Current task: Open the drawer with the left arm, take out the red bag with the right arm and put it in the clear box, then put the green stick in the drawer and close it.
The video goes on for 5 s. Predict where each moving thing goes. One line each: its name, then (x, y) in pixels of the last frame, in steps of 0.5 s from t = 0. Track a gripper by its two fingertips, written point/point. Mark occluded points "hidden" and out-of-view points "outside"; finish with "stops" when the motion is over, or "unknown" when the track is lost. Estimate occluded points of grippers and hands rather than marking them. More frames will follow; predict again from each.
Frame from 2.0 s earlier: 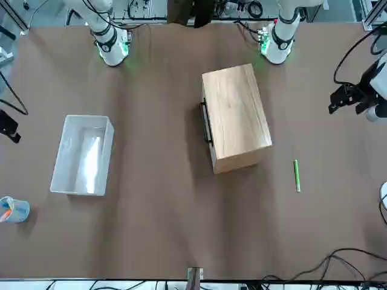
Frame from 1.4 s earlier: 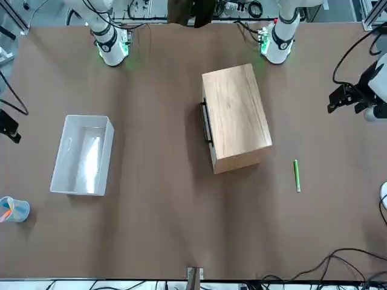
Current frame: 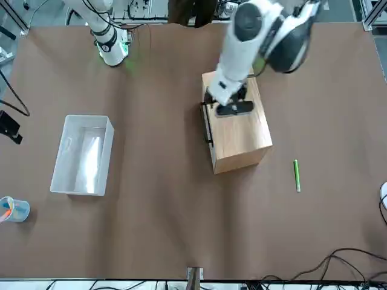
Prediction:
wooden drawer with black handle: (233, 118) (233, 118) (233, 118) (233, 118) (233, 118) (232, 119) (227, 119) (217, 121) (209, 123) stops
red cube-shaped bag: hidden hidden hidden hidden hidden hidden hidden (204, 122) (197, 123) (195, 123) (193, 123)
left gripper: (19, 144)/(22, 138) (18, 144)/(22, 138) (18, 143)/(21, 137) (19, 143)/(22, 137) (21, 140)/(24, 133) (25, 134)/(28, 127) (31, 131)/(34, 125) (56, 136)/(59, 130) (92, 144)/(96, 138) (106, 149)/(110, 143) (120, 153)/(125, 147)
right gripper: (210, 107)/(207, 101) (207, 114)/(205, 106) (204, 121)/(202, 112) (204, 126)/(202, 116) (204, 126)/(203, 118) (203, 124)/(203, 120) (198, 125)/(197, 121) (189, 127)/(188, 123) (181, 128)/(180, 124) stops

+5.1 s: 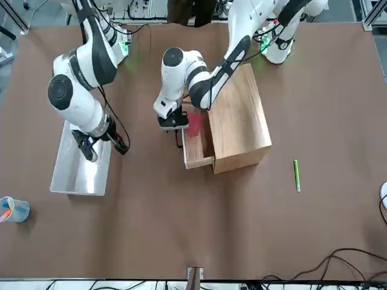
left gripper: (123, 154)/(128, 148) (99, 164)/(105, 158) (88, 167)/(96, 161) (87, 167)/(95, 161) (108, 157)/(115, 152) (142, 142)/(148, 137) (173, 123)/(176, 119) (187, 124)/(190, 117) (193, 129)/(193, 119) (193, 131)/(193, 119) (193, 132)/(193, 120)
right gripper: (177, 128)/(177, 124) (177, 129)/(175, 120) (176, 126)/(175, 116) (174, 123)/(173, 113) (187, 127)/(186, 117) (212, 135)/(209, 127) (253, 149)/(251, 142) (284, 162)/(286, 155) (291, 168)/(296, 164) (293, 169)/(297, 166) (294, 171)/(298, 169)

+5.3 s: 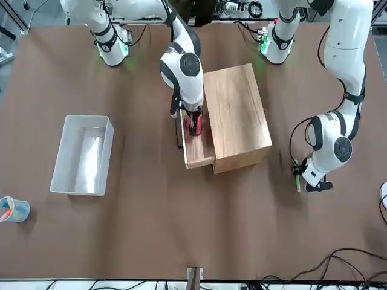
red cube-shaped bag: (193, 124) (197, 125) (169, 132) (133, 139) (112, 146) (101, 154) (89, 161) (88, 162) (88, 162) hidden (88, 162)
green stick: (297, 176) (301, 179) (286, 171) (267, 160) (245, 150) (222, 141) (199, 131) (191, 135) stops
left gripper: (193, 134)/(193, 120) (197, 135)/(197, 121) (169, 142)/(171, 128) (134, 150)/(137, 138) (114, 155)/(117, 145) (103, 158)/(106, 150) (93, 161)/(95, 155) (92, 165)/(95, 155) (104, 158)/(108, 152) (126, 154)/(129, 148) (149, 151)/(152, 144)
right gripper: (295, 172)/(298, 171) (298, 176)/(301, 175) (283, 167)/(286, 167) (264, 156)/(267, 156) (243, 146)/(246, 145) (220, 136)/(223, 136) (197, 127)/(200, 126) (192, 124)/(199, 122) (207, 118)/(213, 117) (249, 122)/(254, 127) (293, 119)/(296, 124)

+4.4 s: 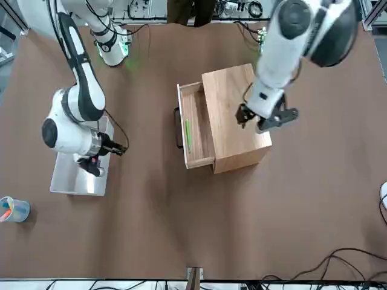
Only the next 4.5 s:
wooden drawer with black handle: (206, 123) (206, 123) (212, 122) (219, 121) (225, 120) (230, 119) (233, 118) stops
green stick: (188, 136) (188, 136) (194, 135) (200, 134) (204, 133) hidden hidden hidden hidden hidden
left gripper: (120, 155)/(124, 149) (146, 152)/(149, 146) (162, 146)/(165, 139) (178, 139)/(181, 133) (186, 137)/(189, 131) (182, 143)/(186, 137) (155, 148)/(158, 142) (98, 155)/(101, 148) (60, 155)/(64, 149) (39, 142)/(42, 136)
right gripper: (238, 123)/(244, 127) (291, 119)/(294, 125) (302, 117)/(304, 119) (314, 116)/(315, 113) (322, 115)/(321, 109) stops

